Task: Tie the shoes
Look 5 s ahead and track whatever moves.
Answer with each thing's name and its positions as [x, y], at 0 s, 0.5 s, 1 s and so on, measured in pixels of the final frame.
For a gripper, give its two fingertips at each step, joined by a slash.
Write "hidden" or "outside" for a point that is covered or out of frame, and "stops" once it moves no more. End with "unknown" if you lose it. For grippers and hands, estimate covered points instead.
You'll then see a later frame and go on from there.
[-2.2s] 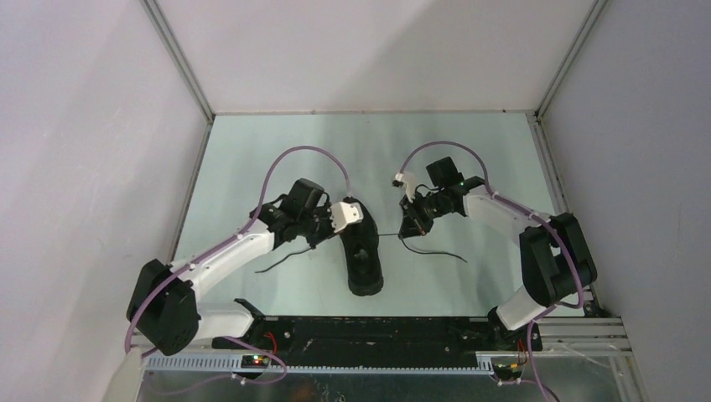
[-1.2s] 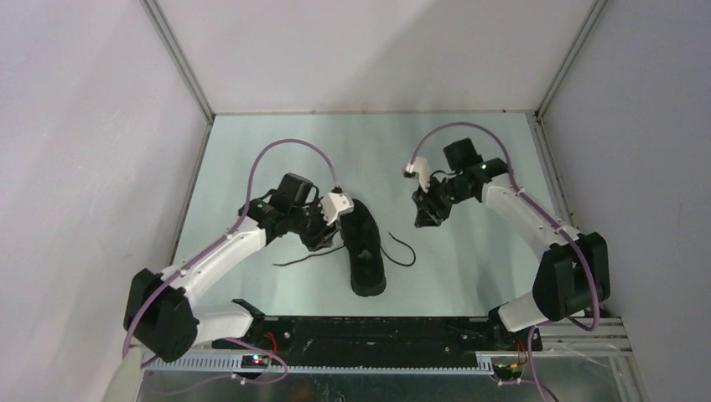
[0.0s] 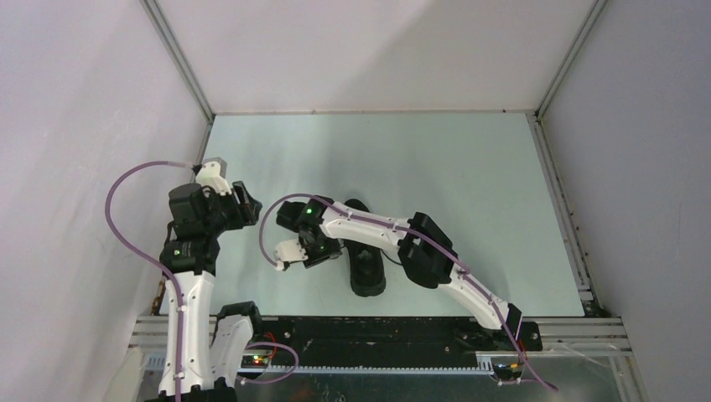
black shoelace: [354, 250] [354, 250] [359, 249] [364, 249] [364, 249] [364, 249] [365, 248] [368, 246] [373, 242] stops
robot's left gripper: [241, 206]/[259, 203] [240, 200]/[258, 199] [273, 205]/[287, 213] [318, 214]/[325, 227] [321, 246]/[325, 263] [321, 260]/[323, 270] [327, 264]/[327, 271] [330, 256]/[330, 256] [340, 225]/[340, 225] stops
robot's right gripper: [336, 256]/[333, 250] [339, 249]/[339, 249] [331, 208]/[331, 208] [334, 205]/[334, 205] [355, 186]/[357, 176] [368, 189]/[370, 177] [372, 184]/[375, 173] [373, 182]/[375, 173] [357, 227]/[356, 218] [344, 223]/[345, 215] [342, 220]/[342, 220]

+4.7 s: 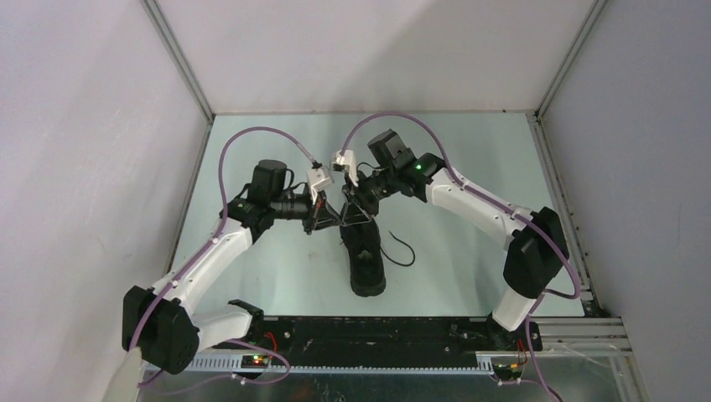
robot's left gripper: [343, 221]/[343, 221] [340, 218]/[343, 225] [342, 209]/[348, 215] [345, 214]/[351, 221] [350, 209]/[359, 215] [343, 218]/[354, 225] [353, 215]/[362, 221] [355, 217]/[361, 221] [334, 208]/[352, 220] [348, 203]/[367, 218] [357, 208]/[367, 217]
robot's right gripper: [342, 224]/[343, 219] [342, 217]/[342, 217] [340, 202]/[340, 202] [343, 196]/[343, 196] [348, 192]/[348, 192] [350, 190]/[350, 190] [352, 188]/[352, 188] [355, 187]/[355, 187] stops

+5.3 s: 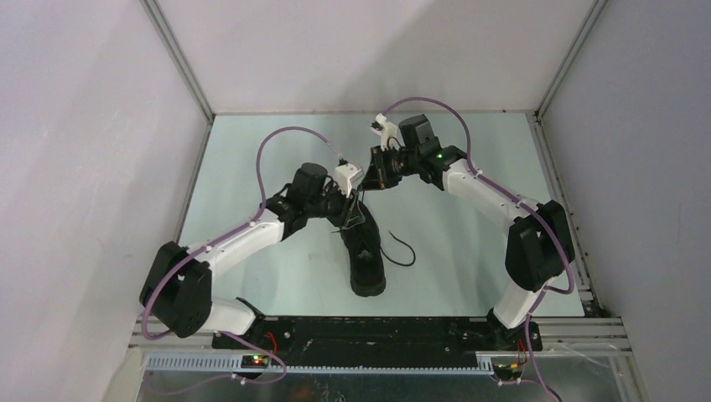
robot's right gripper: [360, 188]/[360, 188] [361, 187]/[361, 187] [362, 187]/[362, 187] [363, 188]/[363, 188] [363, 188]/[363, 188] [363, 189]/[363, 189] [384, 197]/[390, 193] [403, 238]/[408, 231] [393, 239]/[398, 232] [388, 236]/[389, 235] [414, 202]/[414, 202]

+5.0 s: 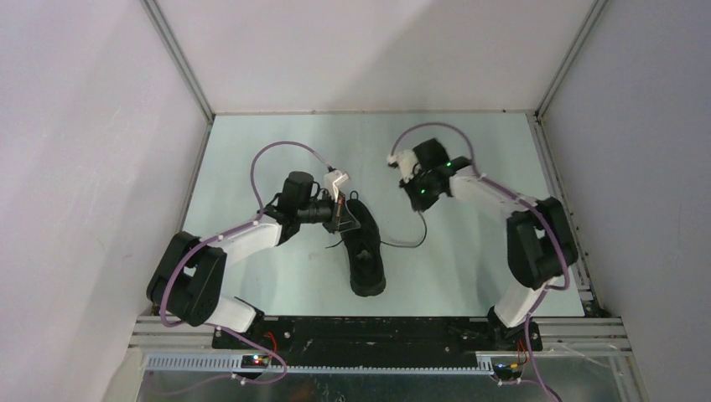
black shoelace: [375, 228] [366, 221] [358, 216] [357, 222] [357, 226] [360, 232] [363, 236] [364, 238] [362, 243] stops
robot's right gripper: [413, 209]/[413, 209] [380, 157]/[380, 157] [354, 180]/[354, 180] [345, 205]/[345, 205] [354, 229]/[354, 229] [382, 260]/[382, 260] [396, 275]/[396, 275] [403, 267]/[402, 263] [378, 232]/[379, 224] [362, 221]/[363, 216] [358, 228]/[358, 225]

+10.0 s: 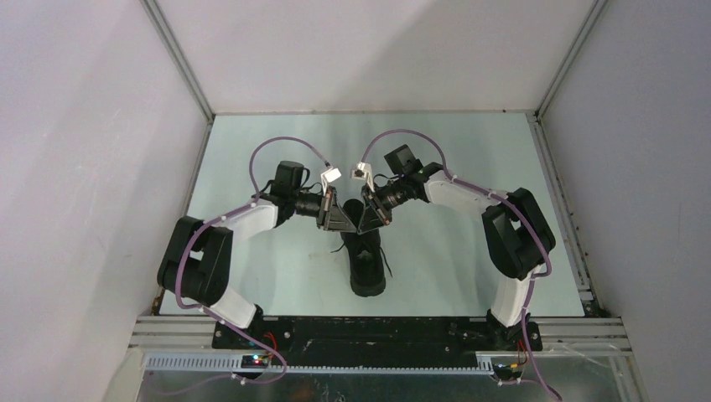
robot's left gripper: [356, 228]/[357, 229] [356, 228]/[356, 228] [355, 225]/[355, 225] [355, 223]/[355, 223] [355, 224]/[355, 224] [351, 218]/[355, 225] [355, 209]/[361, 219] [353, 215]/[353, 215] [338, 239]/[338, 239] [329, 233]/[329, 233] [321, 232]/[321, 232]
robot's right gripper: [357, 232]/[357, 232] [365, 224]/[365, 221] [363, 217]/[365, 214] [360, 227]/[360, 225] [358, 230]/[358, 228] [359, 226]/[359, 226] [359, 227]/[359, 227] [370, 225]/[370, 225] [379, 226]/[379, 226] [392, 229]/[392, 229] [398, 229]/[398, 229]

